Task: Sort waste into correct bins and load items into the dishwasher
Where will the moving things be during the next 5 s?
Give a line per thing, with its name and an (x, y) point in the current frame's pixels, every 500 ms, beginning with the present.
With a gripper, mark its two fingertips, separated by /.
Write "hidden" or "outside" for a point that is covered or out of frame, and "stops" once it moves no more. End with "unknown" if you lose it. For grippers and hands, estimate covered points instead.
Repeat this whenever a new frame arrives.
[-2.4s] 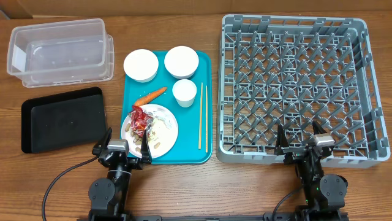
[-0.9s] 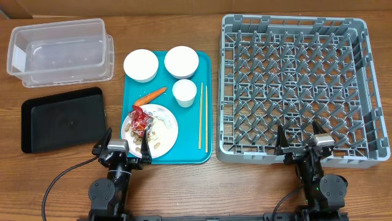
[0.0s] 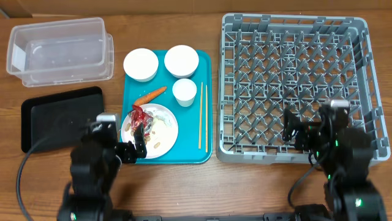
red foil wrapper: (140, 121) (140, 122) (140, 122) (138, 116) (137, 109) hidden hidden hidden (90, 54) stops
robot's left gripper: (107, 125)/(142, 125) (114, 117)/(147, 116) (137, 124)/(157, 124) (144, 118)/(144, 118) (141, 116)/(141, 116) (88, 43)/(88, 43) (84, 59)/(103, 54) (151, 110)/(172, 106) (149, 113)/(167, 107) (148, 115)/(165, 109) (158, 113)/(160, 112)
robot's right gripper: (286, 111)/(320, 112) (279, 109)/(311, 110) (277, 109)/(309, 111) (277, 109)/(309, 111) stops

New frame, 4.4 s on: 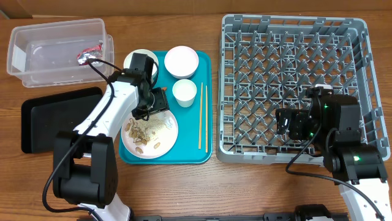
crumpled white napkin: (163, 118) (163, 118) (156, 104) hidden hidden (75, 49) stops
white cup: (184, 93) (184, 93) (184, 93) (184, 93) (184, 93) (184, 93) (186, 92) (200, 78) (219, 72) (236, 78) (242, 83)
robot's left gripper: (148, 113)/(165, 107) (156, 113)/(161, 111) (154, 106)/(154, 106) (76, 51)/(76, 51) (64, 56)/(79, 48) (129, 89)/(147, 85) (166, 88)/(180, 86) (182, 81)/(182, 81) (217, 75)/(217, 75) (228, 80)/(228, 80) (239, 89)/(239, 89)
robot's right gripper: (277, 112)/(309, 114) (277, 112)/(309, 114) (277, 112)/(309, 114) (277, 112)/(309, 114) (277, 112)/(309, 114) (277, 113)/(309, 115) (277, 114)/(309, 115) (280, 106)/(311, 109) (242, 109)/(253, 85) (243, 110)/(253, 84) (243, 101)/(259, 78)

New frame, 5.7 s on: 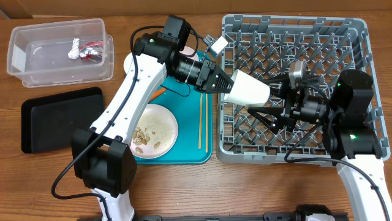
white cup: (247, 89) (254, 88) (261, 79) (321, 78) (350, 112) (349, 122) (341, 126) stops
pale pink bowl: (181, 62) (181, 62) (181, 62) (181, 62) (181, 62) (181, 62) (181, 62) (181, 62) (181, 62) hidden (224, 14)
robot's left gripper: (239, 88)/(239, 88) (242, 91)/(242, 91) (223, 80)/(223, 80) (148, 74)/(149, 74) (143, 77)/(144, 77) (143, 78)/(144, 78) (143, 80)/(144, 80) (152, 64)/(158, 64) (187, 64)/(199, 68) (190, 74)/(194, 75) (196, 62)/(196, 62)
robot's right gripper: (248, 110)/(256, 85) (249, 107)/(254, 88) (252, 95)/(260, 83) (316, 82)/(333, 89) (350, 115)/(368, 128) (344, 117)/(366, 133) (334, 106)/(358, 127) (312, 99)/(336, 115) (300, 100)/(327, 112) (300, 100)/(327, 112) (306, 102)/(334, 116)

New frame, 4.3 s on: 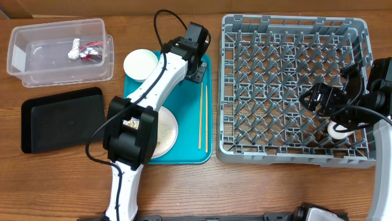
pale pink bowl: hidden hidden (243, 14) (314, 21) (305, 46) (295, 67) (284, 73) stops
white bowl: (141, 65) (141, 65) (141, 65) (141, 65) (141, 65) (141, 65) (141, 65) (141, 65) (141, 65) (143, 62) (156, 49)
robot's left gripper: (186, 71)/(197, 74) (192, 72)/(192, 72) (255, 6)/(255, 6) (321, 27)/(321, 27) (321, 52)/(321, 52) (288, 56)/(289, 55) (245, 61)/(264, 51) (152, 48)/(180, 41) (152, 69)/(170, 66) (151, 70)/(166, 68) (156, 74)/(161, 73)
robot's right gripper: (300, 100)/(327, 112) (300, 100)/(327, 112) (325, 107)/(354, 127) (342, 118)/(373, 142) stops

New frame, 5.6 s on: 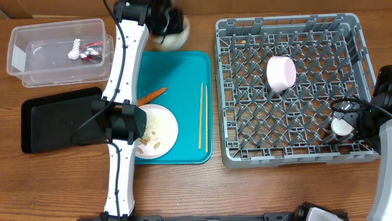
white bowl: (171, 33) (266, 18) (276, 28) (270, 37) (261, 47) (254, 54) (248, 59) stops
robot's left gripper: (188, 25)/(188, 25) (277, 14)/(277, 14) (281, 31)/(281, 31) (274, 39)/(274, 39) (271, 45)/(271, 45) (240, 60)/(256, 49) (179, 54)/(208, 51) (138, 78)/(168, 74) (138, 100)/(169, 95) (171, 123)/(186, 120) (170, 124)/(184, 121)
robot's right gripper: (344, 117)/(374, 142) (344, 117)/(374, 142) (344, 117)/(374, 142) (344, 117)/(374, 142) (344, 117)/(374, 142) (344, 117)/(374, 142) (344, 117)/(374, 141) (319, 107)/(347, 125) stops

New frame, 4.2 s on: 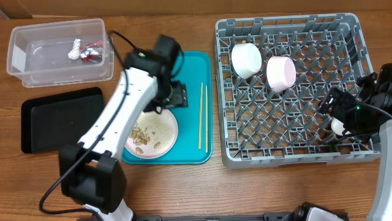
pale pink plate: (149, 131) (149, 131) (149, 130) (147, 128) (143, 118) (135, 107) (114, 109) (98, 109) (89, 103) (82, 99) (76, 96)
peanut and rice scraps: (144, 134) (144, 133) (143, 133) (142, 130) (138, 117) (129, 107) (109, 110) (92, 114) (80, 117) stops
robot's left gripper: (157, 108)/(181, 104) (170, 124)/(184, 122) (171, 128)/(182, 126) (174, 125)/(174, 125) (169, 115)/(169, 115) (163, 107)/(163, 107) (142, 103)/(142, 103) (116, 99)/(117, 99) (102, 88)/(102, 88) (83, 86)/(83, 86) (72, 86)/(72, 86)

